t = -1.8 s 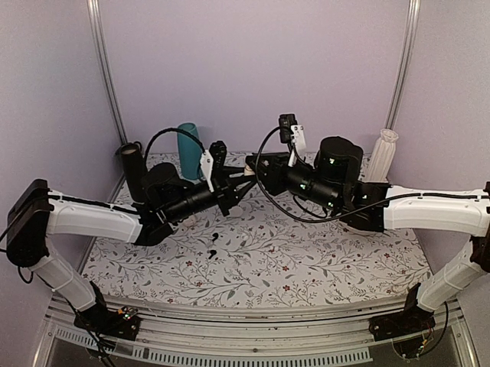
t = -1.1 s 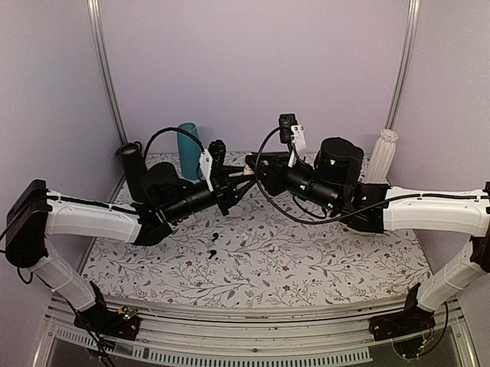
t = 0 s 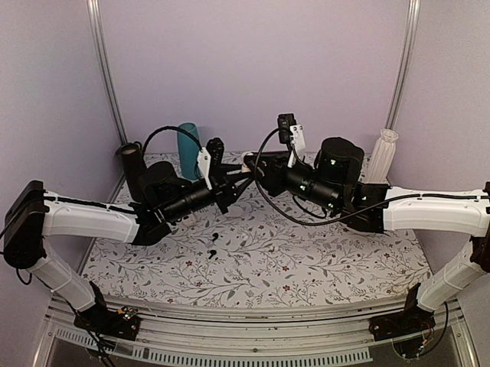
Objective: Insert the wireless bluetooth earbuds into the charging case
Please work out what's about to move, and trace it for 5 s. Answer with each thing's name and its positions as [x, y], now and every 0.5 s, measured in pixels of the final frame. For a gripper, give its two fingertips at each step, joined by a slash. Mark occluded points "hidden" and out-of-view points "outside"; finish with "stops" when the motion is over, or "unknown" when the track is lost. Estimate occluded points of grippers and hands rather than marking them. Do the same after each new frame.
robot's right gripper: [244, 160]/[250, 158] [244, 162]/[251, 160] [243, 162]/[251, 160] [241, 161]/[250, 160] [242, 162]/[252, 161] [242, 162]/[253, 161] [239, 160]/[251, 160] [244, 158]/[260, 158] [245, 159]/[263, 159] [258, 150]/[274, 152] [267, 147]/[278, 150]

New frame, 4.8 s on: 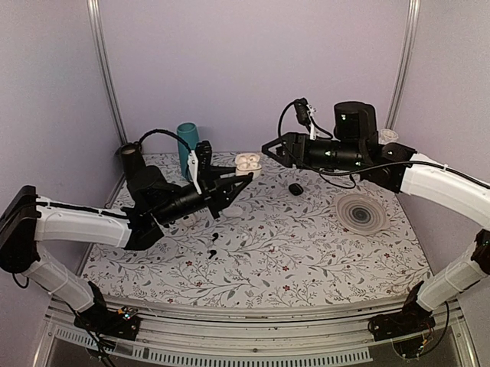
white earbud charging case: [248, 165] [250, 174] [253, 177] [254, 180] [254, 178] [255, 175] [255, 171] [254, 169] [255, 167] [268, 163] [281, 166]
robot's left gripper: [247, 172]/[250, 177] [249, 180]/[250, 187] [252, 182]/[253, 189] [253, 182]/[253, 188] [252, 178]/[253, 183] [254, 176]/[254, 180] [255, 174]/[255, 178] [254, 171]/[254, 177] [240, 163]/[247, 179] [216, 164]/[230, 173] [194, 167]/[215, 166]
robot's right gripper: [263, 149]/[276, 152] [261, 157]/[264, 157] [253, 170]/[255, 167] [262, 161]/[265, 156] [267, 175]/[269, 166] [265, 170]/[266, 163] [260, 173]/[261, 170] [260, 172]/[260, 170] [260, 169]/[260, 167] [271, 162]/[273, 162] [285, 166]/[288, 168]

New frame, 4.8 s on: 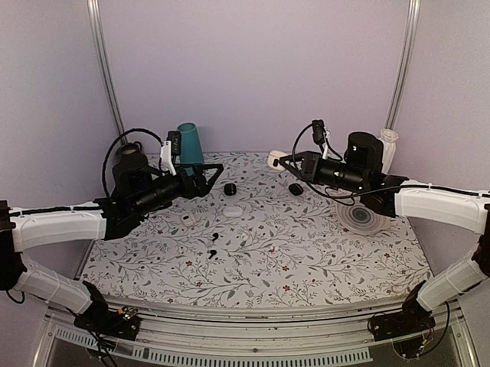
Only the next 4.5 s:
white earbud charging case: [278, 161] [282, 174] [277, 185] [273, 189] [272, 196] stops
robot's left gripper: [202, 166]/[221, 167] [189, 167]/[211, 166] [186, 165]/[207, 166] [188, 166]/[208, 167] [191, 165]/[211, 167] [191, 165]/[211, 166] [191, 165]/[211, 166] [192, 168]/[211, 170] [190, 187]/[208, 187] [193, 196]/[211, 195]
robot's right gripper: [281, 161]/[284, 162] [286, 174]/[290, 176] [276, 181]/[279, 183] [272, 188]/[275, 191] [272, 193]/[275, 196] [272, 194]/[277, 199] [271, 188]/[286, 198] [274, 178]/[294, 189] [269, 185]/[295, 192] [283, 193]/[309, 196]

